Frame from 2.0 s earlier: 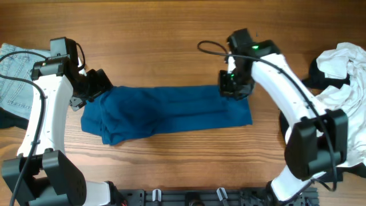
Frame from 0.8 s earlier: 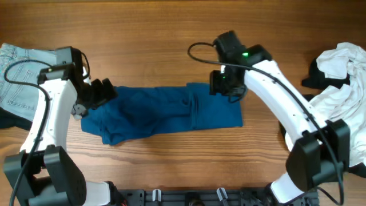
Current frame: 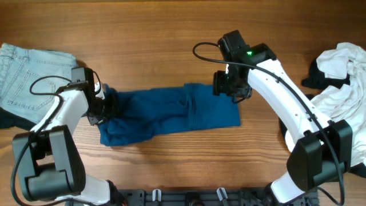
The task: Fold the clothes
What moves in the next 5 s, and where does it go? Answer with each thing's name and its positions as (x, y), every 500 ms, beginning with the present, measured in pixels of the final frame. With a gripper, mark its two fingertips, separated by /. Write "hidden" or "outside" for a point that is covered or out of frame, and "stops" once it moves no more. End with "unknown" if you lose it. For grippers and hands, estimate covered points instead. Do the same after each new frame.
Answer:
dark blue shirt: (168, 113) (140, 109) (162, 111) (164, 109) (164, 108) (165, 109) (167, 110) (170, 111) (174, 111) (177, 112) (161, 104)
robot's left gripper: (115, 116)/(117, 115) (88, 94)/(90, 93) (154, 91)/(157, 91) (172, 92)/(191, 91) (96, 93)/(116, 77) (100, 101)/(120, 86) (119, 85)/(134, 78) (136, 108)/(153, 104) (133, 89)/(158, 82) (159, 92)/(177, 94) (178, 103)/(179, 103)
robot's right gripper: (217, 92)/(235, 93) (249, 86)/(268, 90) (249, 88)/(268, 91) (240, 88)/(259, 90) (163, 114)/(178, 106) (203, 120)/(206, 120) (187, 95)/(189, 94) (199, 112)/(200, 112) (211, 93)/(217, 93) (199, 106)/(209, 107) (206, 106)/(216, 107)

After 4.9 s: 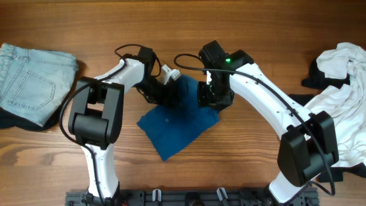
dark blue shirt: (179, 116) (113, 69) (38, 58) (27, 68) (23, 75) (19, 77) stops
robot's left gripper: (180, 105)/(181, 105) (107, 58)/(108, 57) (27, 50)/(28, 49) (11, 58)/(13, 56) outside (41, 42)/(63, 29) (123, 96)/(150, 92) (112, 118)/(142, 114) (65, 131)/(108, 136) (76, 129)/(114, 130) (82, 142)/(118, 142)
robot's right gripper: (200, 106)/(210, 107) (229, 92)/(239, 94) (229, 92)/(239, 94) (229, 92)/(239, 94) (229, 92)/(239, 94) (216, 71)/(237, 76) (213, 95)/(240, 99) (236, 104)/(268, 104) (278, 135)/(313, 136) (278, 136)/(314, 138) (288, 135)/(323, 140)

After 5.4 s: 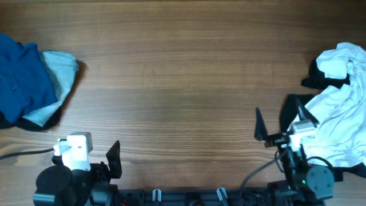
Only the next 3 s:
robot's left gripper: (82, 142)/(118, 142) (82, 142)/(118, 142) (82, 142)/(118, 142) (82, 142)/(118, 142) (83, 142)/(119, 143) (81, 134)/(115, 132) (100, 109)/(130, 110)
robot's right gripper: (257, 108)/(294, 99) (247, 112)/(279, 102) stops

